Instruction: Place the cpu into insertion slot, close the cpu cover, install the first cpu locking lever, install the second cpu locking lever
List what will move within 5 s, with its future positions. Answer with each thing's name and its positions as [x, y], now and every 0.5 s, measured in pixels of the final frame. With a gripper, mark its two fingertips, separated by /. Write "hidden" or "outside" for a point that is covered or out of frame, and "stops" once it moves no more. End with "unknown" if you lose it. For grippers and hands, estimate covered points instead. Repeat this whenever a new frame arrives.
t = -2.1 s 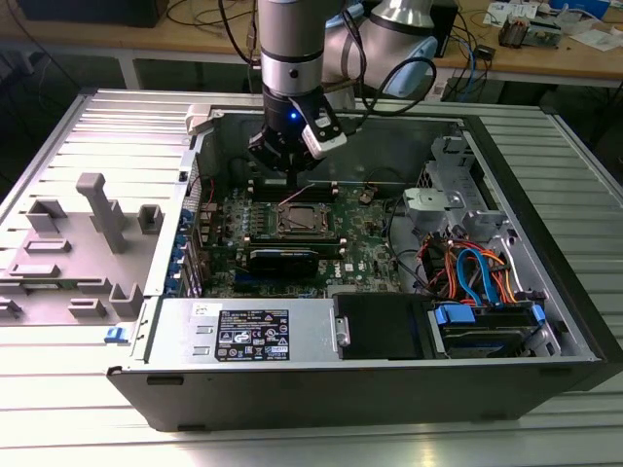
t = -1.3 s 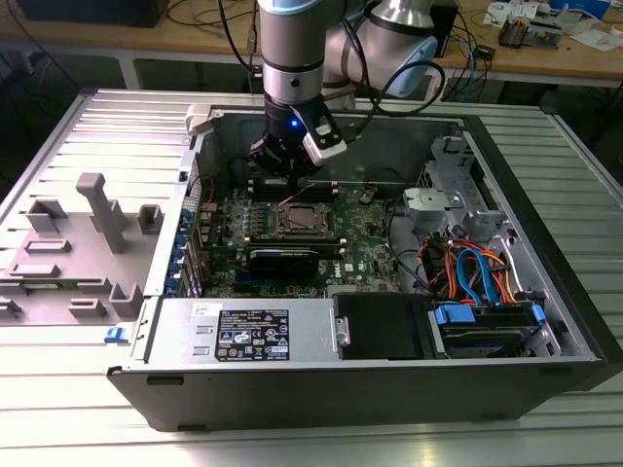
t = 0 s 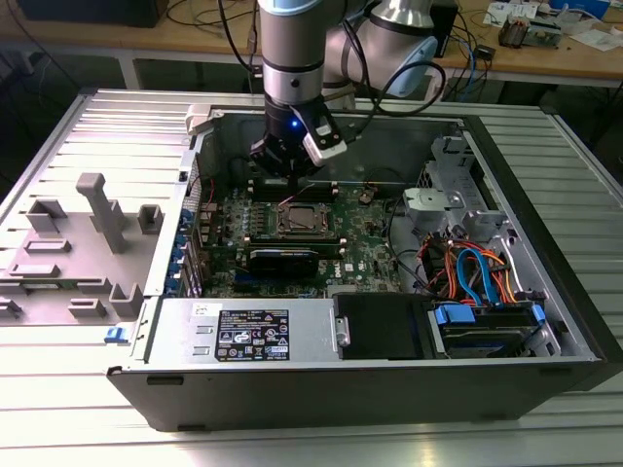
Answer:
gripper: [293, 192]/[292, 192] [295, 193]/[294, 193] [295, 192]/[294, 192] [295, 192]/[294, 192] [296, 193]/[296, 193] [301, 194]/[300, 194] [305, 196]/[304, 196] [307, 196]/[306, 196] stops

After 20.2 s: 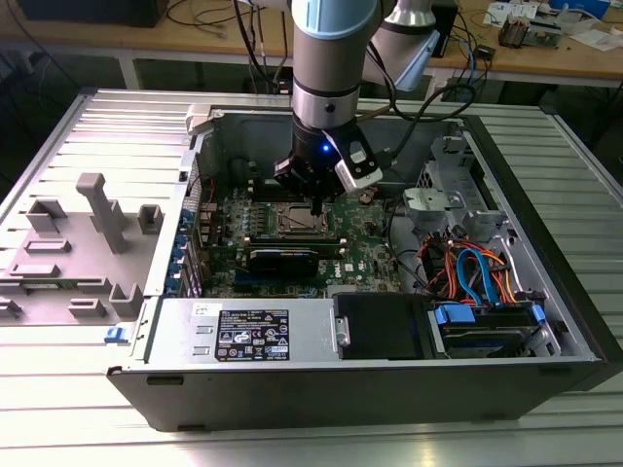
gripper: [316, 211]/[316, 211] [316, 211]/[316, 211] [316, 216]/[316, 216] [317, 222]/[316, 222] [317, 222]/[316, 222] [317, 221]/[316, 221] [316, 221]/[316, 221] [316, 221]/[316, 221] [316, 221]/[315, 221] [316, 223]/[315, 224] [308, 224]/[307, 224]

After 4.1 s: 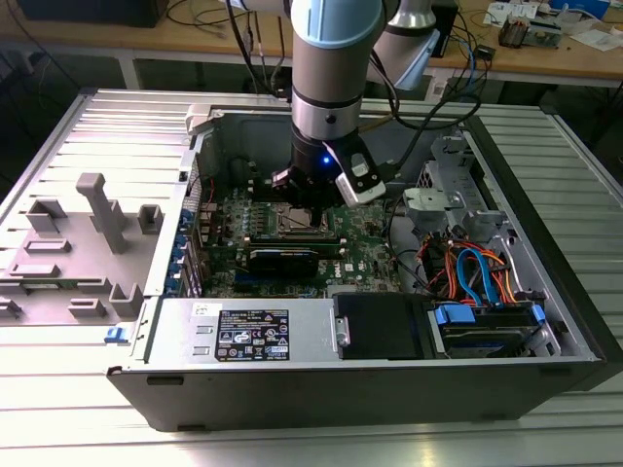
gripper: [316, 222]/[316, 222] [315, 224]/[314, 224] [306, 224]/[305, 224] [293, 225]/[293, 225] [289, 226]/[288, 226] [285, 229]/[285, 229] [285, 228]/[285, 228] [285, 228]/[284, 228] [284, 224]/[284, 224] [284, 222]/[284, 222] [284, 219]/[284, 219]

